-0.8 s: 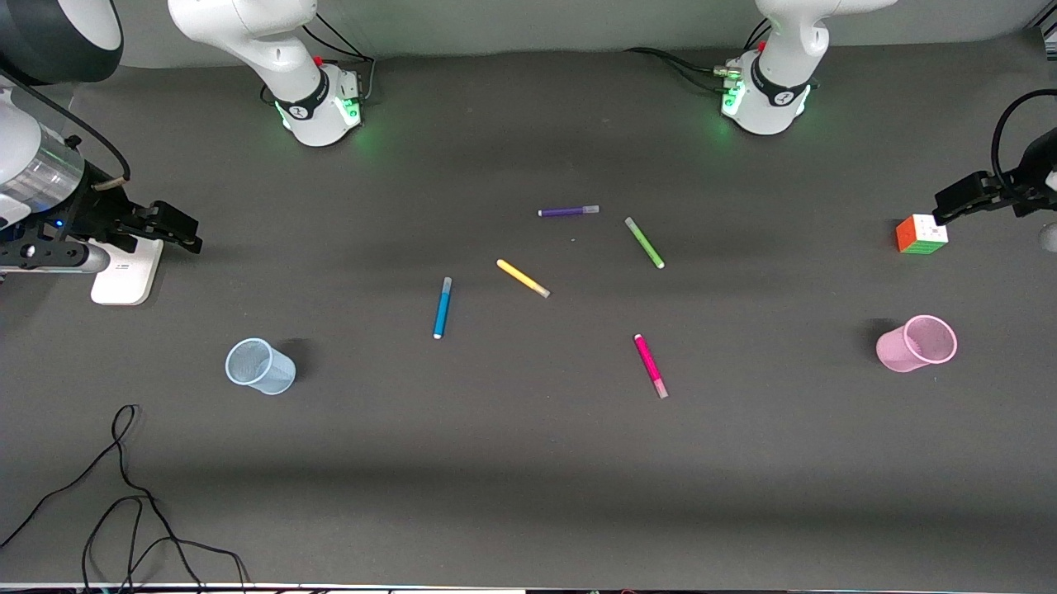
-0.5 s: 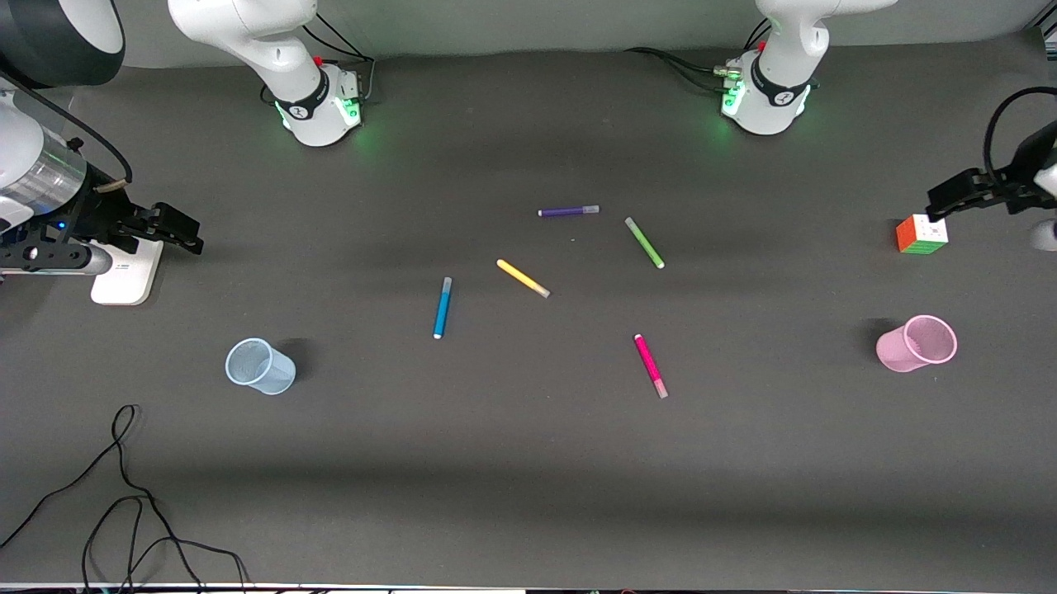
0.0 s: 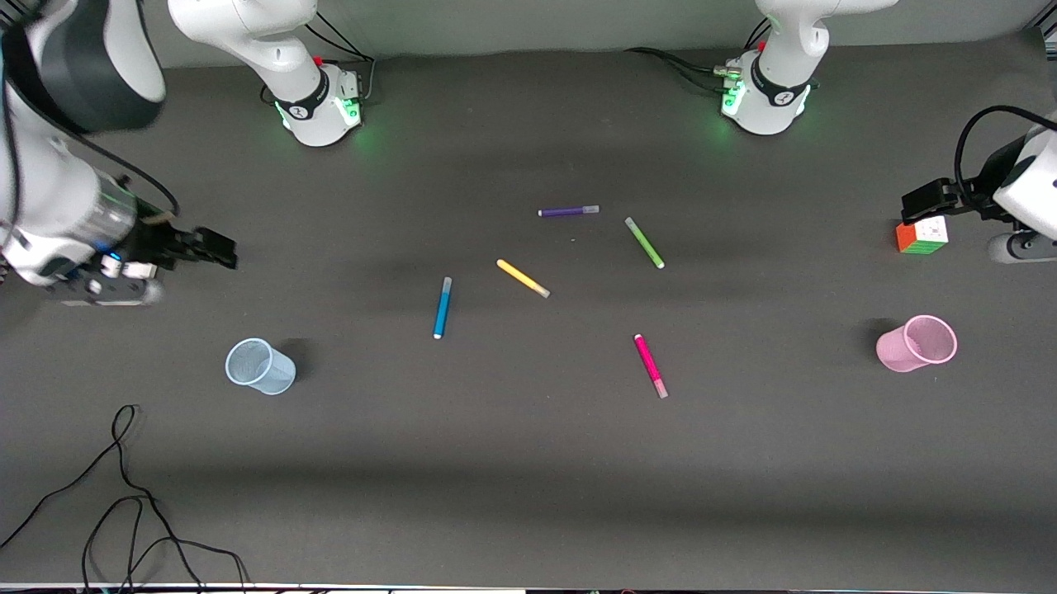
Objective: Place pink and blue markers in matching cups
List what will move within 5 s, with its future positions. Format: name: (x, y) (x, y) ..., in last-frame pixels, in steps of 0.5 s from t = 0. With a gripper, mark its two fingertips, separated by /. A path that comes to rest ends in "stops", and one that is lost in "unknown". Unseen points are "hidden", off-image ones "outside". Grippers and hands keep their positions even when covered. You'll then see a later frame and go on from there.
blue marker: (443, 307) (443, 307) (443, 307) (443, 307) (443, 307) (438, 309) (352, 322) (279, 339) (254, 354) (239, 366) (249, 369)
pink marker: (651, 365) (651, 365) (651, 365) (651, 365) (651, 365) (651, 365) (651, 365) (701, 337) (791, 287) (866, 256) (915, 261)
robot's left gripper: (907, 220)/(978, 215) (873, 219)/(943, 218) (776, 259)/(836, 257) (652, 321)/(702, 311) (629, 355)/(671, 344) (624, 359)/(658, 346) (632, 354)/(644, 349) (639, 347)/(647, 344) (720, 295)/(729, 291) (903, 208)/(913, 204) (955, 209)/(963, 205)
robot's right gripper: (177, 264)/(234, 263) (291, 293)/(341, 296) (369, 303)/(414, 309) (402, 315)/(442, 323) (423, 321)/(450, 328) (432, 329)/(439, 331) (345, 345)/(353, 347) (221, 369)/(232, 368) (215, 381)/(225, 380) (215, 388)/(225, 386) (222, 393)/(237, 390)

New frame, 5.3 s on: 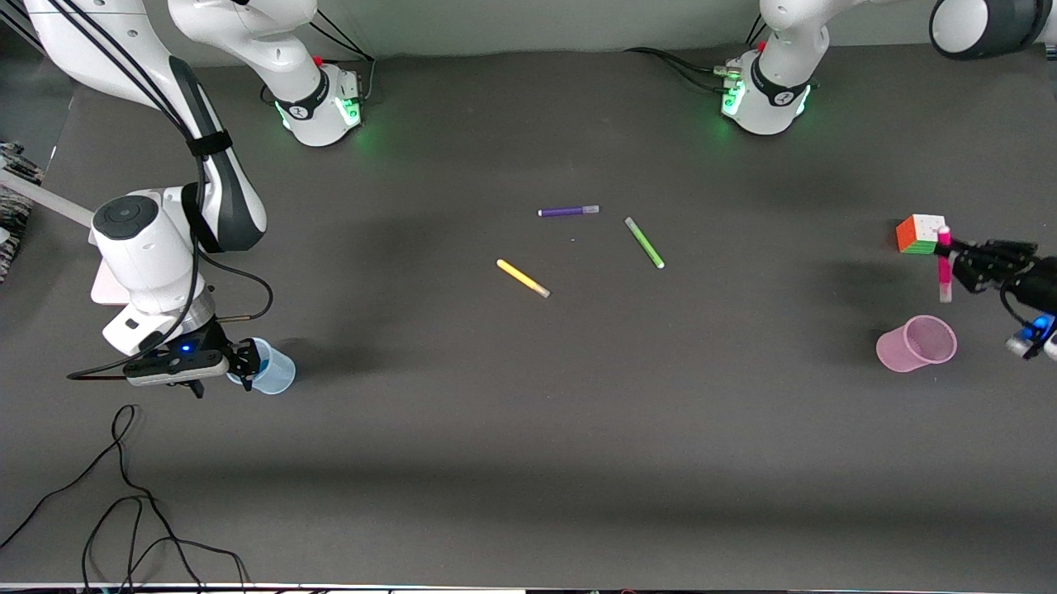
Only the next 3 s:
pink marker: (945, 264) (935, 296) (930, 307) (915, 338) stops
robot's left gripper: (938, 245)/(945, 241) (925, 282)/(931, 279) (921, 292)/(927, 289) (916, 305)/(940, 292) (941, 301)/(982, 290) (931, 225)/(994, 219) (876, 185)/(943, 179)
robot's right gripper: (204, 394)/(246, 388) (190, 374)/(248, 367) (176, 294)/(236, 289) (181, 279)/(241, 273) (171, 272)/(231, 266) (125, 235)/(186, 230) (128, 234)/(189, 230)

